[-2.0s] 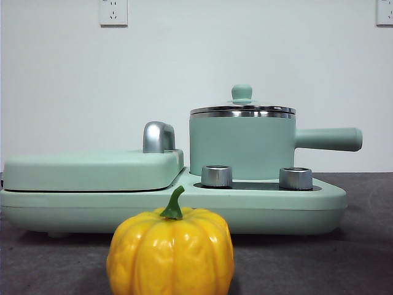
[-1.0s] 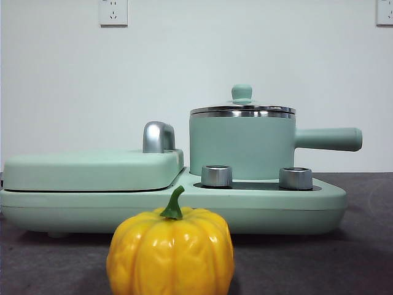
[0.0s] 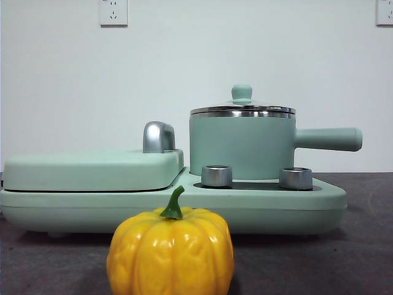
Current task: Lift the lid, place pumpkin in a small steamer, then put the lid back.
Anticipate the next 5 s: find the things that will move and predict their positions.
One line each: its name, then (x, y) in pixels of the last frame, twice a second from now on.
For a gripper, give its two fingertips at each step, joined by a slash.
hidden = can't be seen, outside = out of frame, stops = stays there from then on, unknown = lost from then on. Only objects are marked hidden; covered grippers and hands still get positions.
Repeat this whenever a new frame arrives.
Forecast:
left gripper: outside outside (25, 15)/(22, 19) (57, 27)/(52, 32) (85, 27)/(78, 31) (109, 17)/(95, 25) (150, 19)/(132, 30) (206, 35)/(186, 47) (244, 56)/(222, 66) (257, 79)/(235, 87) (256, 89)/(240, 95)
right gripper: outside outside (366, 24)/(370, 28) (335, 38)/(341, 42) (310, 41)/(321, 44) (299, 41)/(314, 45) (297, 38)/(314, 42) stops

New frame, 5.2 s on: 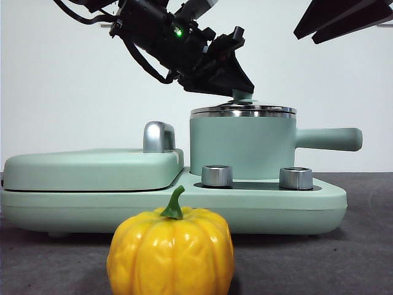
glass lid with green knob: (243, 103) (237, 83) (188, 41) (119, 45) (70, 25) (63, 18) (62, 18) (61, 18) (59, 20) (59, 21) (58, 23)
yellow toy pumpkin: (171, 252) (171, 252) (171, 252) (171, 252) (171, 252) (171, 252) (171, 252) (189, 252) (251, 200) (297, 99) (294, 35)
left gripper: (253, 90)/(243, 95) (247, 63)/(236, 67) (198, 20)/(189, 25) (133, 24)/(125, 28) (88, 4)/(80, 9) (81, 0)/(73, 1) (80, 0)/(72, 1) (78, 0)/(70, 1) (77, 0)/(69, 3) (76, 1)/(68, 4) (76, 2)/(68, 6)
right gripper: (296, 36)/(314, 41) (296, 36)/(314, 41) (294, 36)/(312, 42) (256, 31)/(271, 41) (195, 73)/(211, 87) (176, 152)/(196, 149) (166, 216)/(189, 198) (183, 253)/(211, 224) (248, 192)/(280, 167) (288, 79)/(328, 67) (277, 21)/(328, 17)

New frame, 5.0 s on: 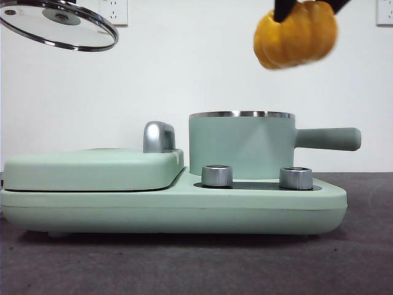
glass lid with green knob: (58, 23) (58, 23) (58, 23) (58, 23) (58, 23) (58, 23) (58, 23) (67, 20) (95, 20) (148, 28) (198, 39)
yellow toy pumpkin: (295, 34) (256, 43) (236, 90) (232, 120) hidden hidden hidden hidden hidden hidden hidden
left gripper: (76, 2)/(68, 6) (76, 2)/(68, 6) (76, 2)/(68, 6) (76, 2)/(68, 6) (76, 2)/(68, 6) (76, 2)/(68, 6) (76, 2)/(68, 6) outside outside (161, 4)/(152, 8) (206, 17)/(196, 22)
right gripper: (278, 20)/(330, 16) (240, 34)/(284, 34) (221, 84)/(257, 82) (216, 120)/(249, 118) (213, 139)/(247, 136) (212, 136)/(247, 135) (229, 85)/(264, 88) (278, 38)/(314, 46) (327, 16)/(366, 28) (344, 13)/(385, 26) (342, 11)/(384, 25)

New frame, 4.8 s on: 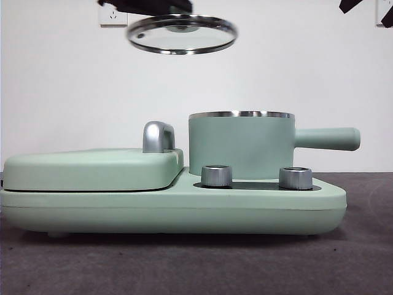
glass lid with green knob: (182, 33) (217, 47) (236, 78) (239, 92) (238, 95) (238, 99) (239, 101) (239, 102) stops
left gripper: (192, 10)/(182, 14) (224, 25)/(214, 32) (244, 58)/(233, 63) (247, 73)/(236, 78) (247, 77)/(236, 82) (247, 81)/(236, 86) (248, 84)/(237, 89) (248, 86)/(238, 91) stops

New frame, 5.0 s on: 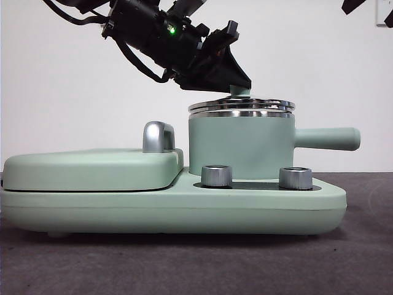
left gripper: (251, 86)/(240, 91) (252, 88)/(242, 93) (251, 90)/(241, 95) (251, 93)/(238, 97) (248, 81)/(226, 90) (222, 52)/(198, 69) (169, 33)/(143, 56) (105, 25)/(78, 52) (61, 31)/(38, 54) (41, 40)/(33, 49) (32, 34)/(28, 39)
right gripper: (345, 12)/(388, 25) (345, 12)/(388, 25) (345, 12)/(388, 25) (345, 12)/(388, 25) (345, 12)/(388, 25) (344, 12)/(388, 25) (331, 16)/(372, 30) (287, 27)/(326, 44) (255, 39)/(285, 54) (256, 47)/(267, 53) (256, 47)/(263, 51)

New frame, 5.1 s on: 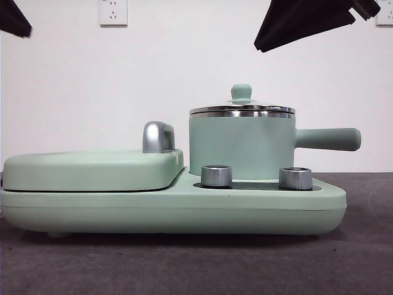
right gripper: (255, 47)/(263, 51) (255, 47)/(263, 51) (255, 46)/(262, 50) (255, 46)/(262, 50) (255, 46)/(262, 50) (276, 58)/(282, 61) (315, 79)/(319, 82) outside outside outside outside

